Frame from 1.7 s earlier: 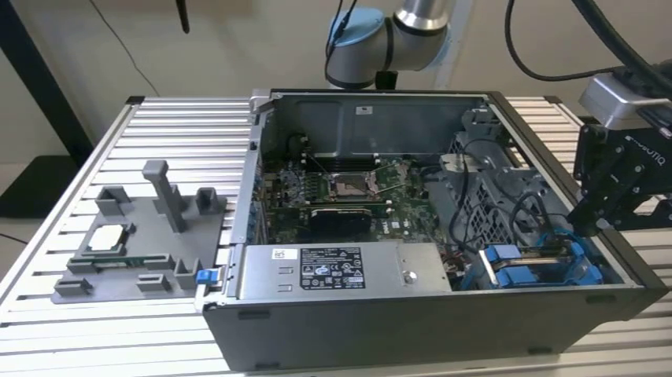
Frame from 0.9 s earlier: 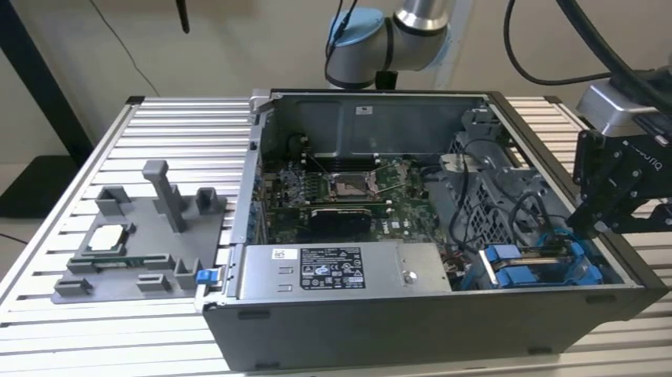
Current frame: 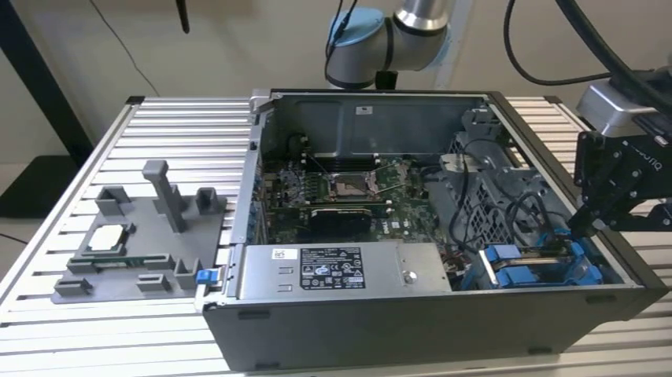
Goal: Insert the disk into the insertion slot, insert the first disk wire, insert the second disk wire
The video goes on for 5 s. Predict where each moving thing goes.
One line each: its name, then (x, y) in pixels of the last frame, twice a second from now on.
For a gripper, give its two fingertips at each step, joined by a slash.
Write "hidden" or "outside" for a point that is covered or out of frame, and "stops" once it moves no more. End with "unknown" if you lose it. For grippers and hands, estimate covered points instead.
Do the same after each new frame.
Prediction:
gripper: (581, 230)/(581, 230) (581, 228)/(581, 228) (577, 223)/(577, 223) (572, 216)/(572, 216) (565, 211)/(565, 211) (559, 204)/(559, 204) (551, 199)/(551, 199) (542, 198)/(542, 198) (537, 200)/(537, 200) (534, 203)/(534, 203) (532, 206)/(532, 206)

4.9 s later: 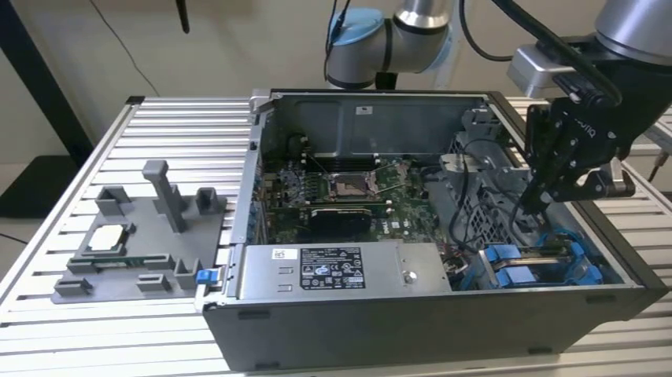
gripper: (532, 206)/(532, 206) (532, 206)/(532, 206) (531, 206)/(531, 206) (530, 208)/(530, 208) (528, 211)/(528, 211) (526, 214)/(526, 214) (525, 217)/(525, 217) (529, 224)/(529, 224) (535, 231)/(535, 231) (539, 234)/(539, 234) (543, 237)/(543, 237)

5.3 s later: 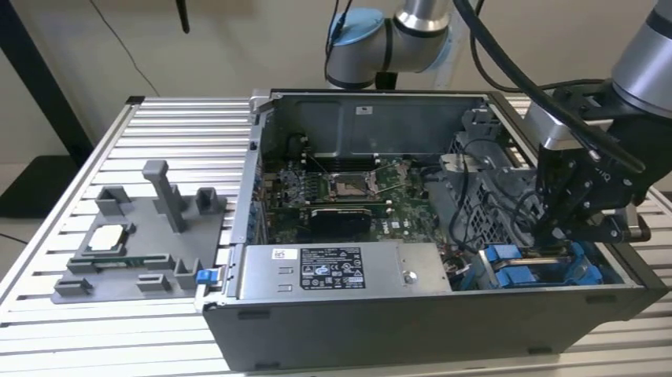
gripper: (544, 239)/(544, 239) (543, 241)/(543, 241) (542, 242)/(542, 242) (543, 242)/(543, 242) (543, 242)/(543, 242) (542, 241)/(542, 241) (542, 241)/(542, 241) (541, 242)/(541, 242) (539, 245)/(539, 245) (532, 199)/(575, 262) (537, 191)/(582, 254)

